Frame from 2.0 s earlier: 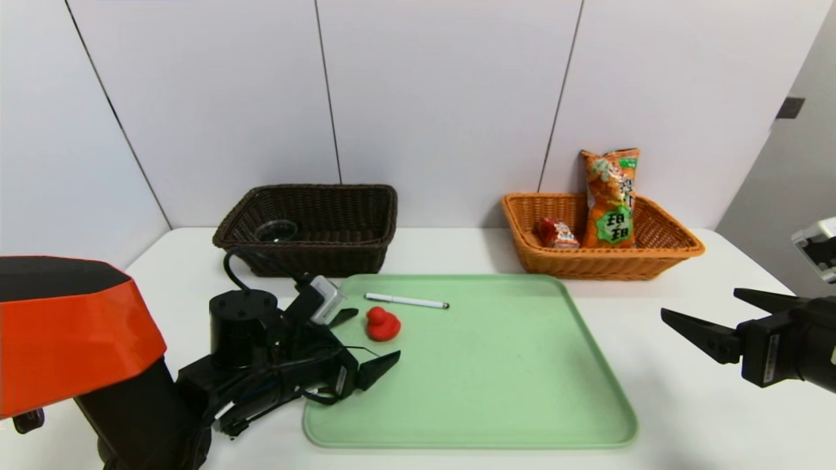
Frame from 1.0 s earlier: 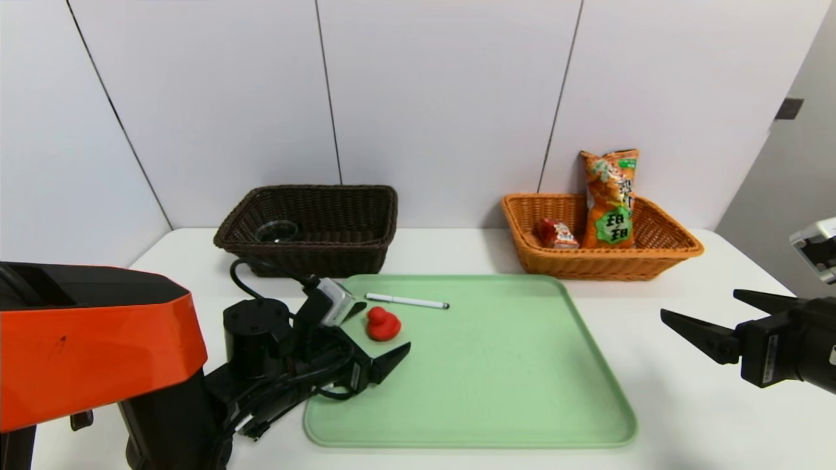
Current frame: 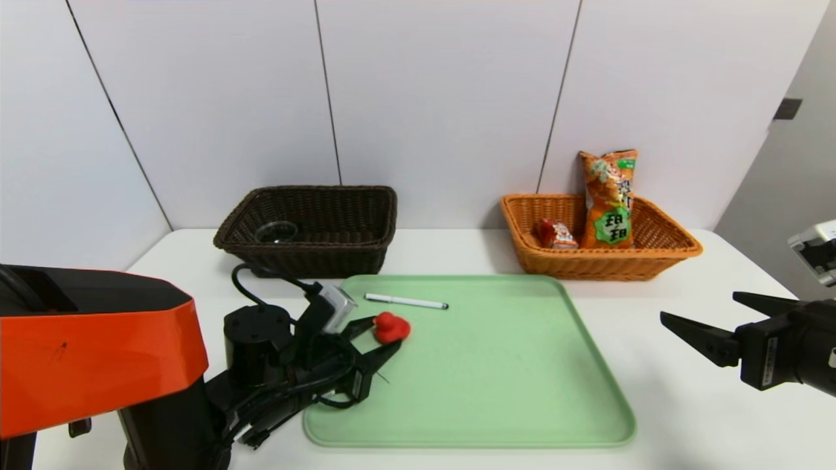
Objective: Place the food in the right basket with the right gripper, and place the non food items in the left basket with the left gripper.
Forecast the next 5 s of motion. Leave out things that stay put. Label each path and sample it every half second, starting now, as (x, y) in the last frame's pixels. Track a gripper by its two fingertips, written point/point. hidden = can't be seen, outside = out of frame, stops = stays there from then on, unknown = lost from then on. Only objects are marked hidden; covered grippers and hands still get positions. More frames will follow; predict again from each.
red rubber duck: (391, 328) (392, 326) (403, 317) (411, 311) (411, 311) (407, 307) (403, 302) stops
robot's left gripper: (378, 339)/(398, 357) (377, 341)/(390, 352) (373, 288)/(374, 289) (359, 273)/(375, 283) (369, 268)/(407, 294) (397, 309)/(439, 343) (389, 317)/(431, 349) (382, 307)/(425, 338) (382, 284)/(429, 311) (385, 287)/(432, 311) (388, 288)/(435, 311)
robot's right gripper: (673, 322)/(746, 302) (673, 324)/(745, 305) (672, 331)/(744, 311) (673, 332)/(745, 311) (669, 337)/(740, 315) (668, 340)/(739, 317) (667, 343)/(737, 320) (664, 349)/(734, 326) (661, 357)/(730, 331) stops

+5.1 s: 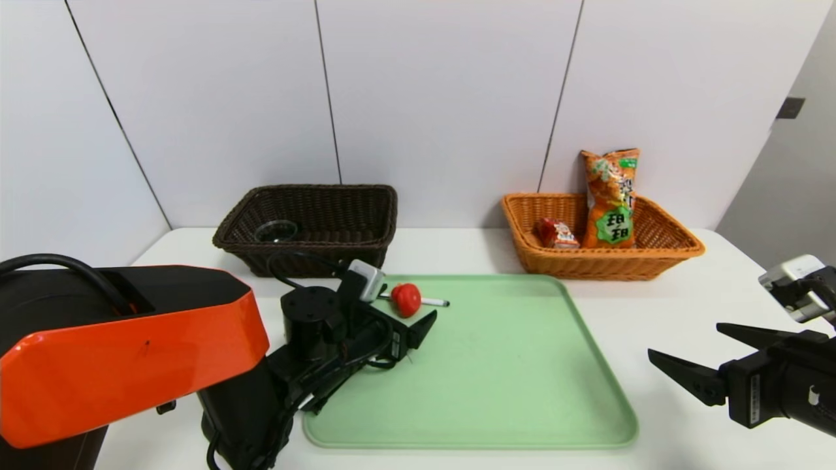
red rubber duck: (406, 299) (405, 300) (405, 293) (395, 255) (371, 232) (342, 222) (313, 212) (316, 219) (323, 228) (329, 236) hidden
robot's left gripper: (388, 290)/(435, 313) (393, 292)/(430, 310) (402, 293)/(419, 301) (397, 263)/(413, 270) (336, 193)/(352, 197) (306, 187)/(319, 191) (306, 215)/(318, 221) (310, 222)/(321, 228) (313, 214)/(324, 219) (303, 203)/(326, 214) (307, 172)/(341, 192)
robot's right gripper: (660, 360)/(728, 334) (660, 364)/(728, 338) (661, 369)/(728, 343) (661, 376)/(729, 350) (661, 375)/(728, 348) (659, 362)/(727, 336) (659, 341)/(728, 317) (652, 320)/(720, 298) (648, 323)/(716, 301) stops

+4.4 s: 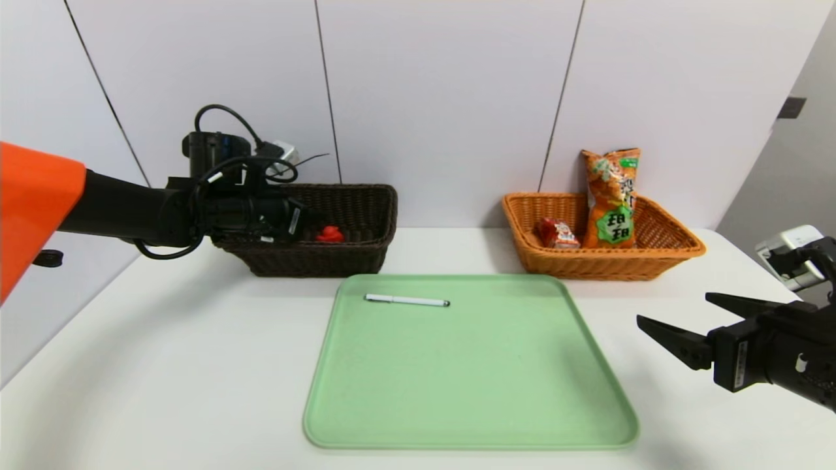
white marker pen: (408, 300) (408, 300) (408, 300) (408, 300) (408, 300) (408, 300) (407, 300) (407, 300) (406, 300) (401, 294) (396, 286)
robot's left gripper: (305, 206)/(325, 216) (302, 183)/(335, 200) (355, 201)/(384, 243) (413, 275)/(430, 344) (438, 277)/(456, 334) (416, 275)/(433, 321) (410, 285)/(427, 328) (408, 288)/(422, 324) (409, 297)/(413, 306) (409, 301)/(409, 302) (405, 288)/(407, 291)
robot's right gripper: (648, 325)/(716, 302) (650, 328)/(718, 305) (654, 319)/(723, 296) (648, 310)/(715, 285) (640, 305)/(704, 278) (636, 311)/(700, 283) (631, 312)/(693, 286) (631, 314)/(692, 288) (631, 315)/(693, 289) (631, 315)/(693, 289) (632, 322)/(693, 296)

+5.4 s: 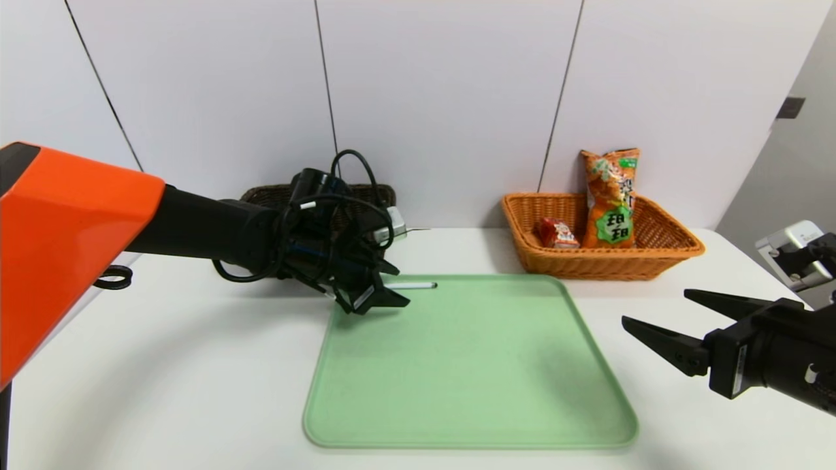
white marker pen: (396, 286) (396, 286) (396, 286) (396, 286) (396, 286) (396, 286) (396, 287) (396, 289) (397, 291) (398, 296) (399, 304)
robot's left gripper: (397, 274)/(408, 299) (396, 277)/(411, 315) (396, 283)/(413, 324) (396, 280)/(414, 322) (396, 281)/(414, 324) (399, 277)/(418, 318) (399, 275)/(418, 316) (395, 290)/(414, 332) (394, 290)/(412, 333) (395, 297)/(407, 327) (397, 309)/(401, 321)

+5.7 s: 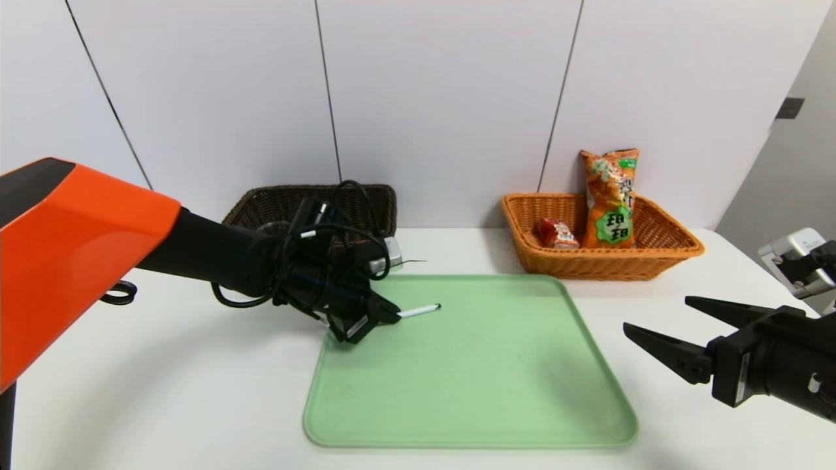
white marker pen: (401, 315) (363, 254) (325, 193) (296, 150) (308, 174) (319, 198) (330, 221) (337, 242) stops
robot's left gripper: (396, 317)/(397, 321) (402, 267)/(404, 270) (353, 170)/(355, 172) (289, 154)/(291, 155) (310, 179)/(312, 180) (326, 192)/(329, 194) (322, 190)/(336, 197) (305, 164)/(337, 177) (229, 111)/(285, 121) (36, 122)/(132, 129) outside/(48, 199)
robot's right gripper: (635, 333)/(696, 306) (634, 339)/(694, 312) (635, 332)/(695, 306) (636, 324)/(698, 299) (638, 328)/(700, 301) (639, 328)/(701, 301) (638, 327)/(700, 300) (640, 309)/(704, 285) (708, 202)/(787, 194) (802, 211)/outside outside

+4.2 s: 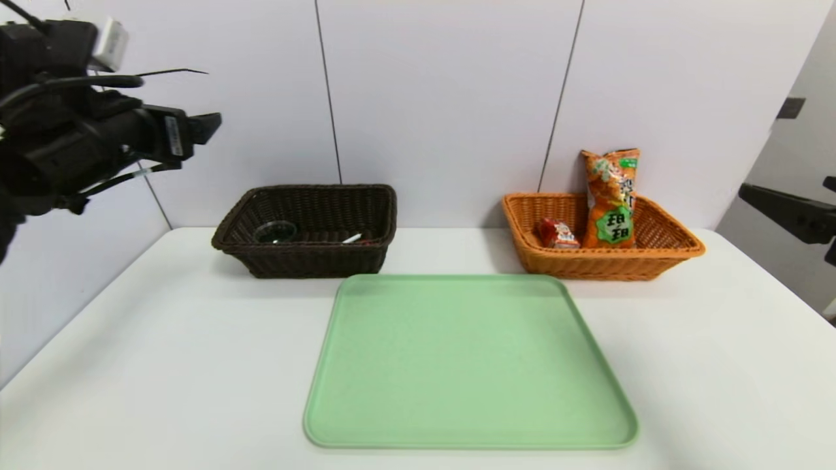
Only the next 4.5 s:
robot's left gripper: (158, 107)/(228, 117) outside/(90, 152) outside/(16, 232) outside outside outside outside outside outside outside
robot's right gripper: (750, 193)/(833, 186) (824, 245)/outside outside outside outside outside outside outside outside (644, 408)/outside

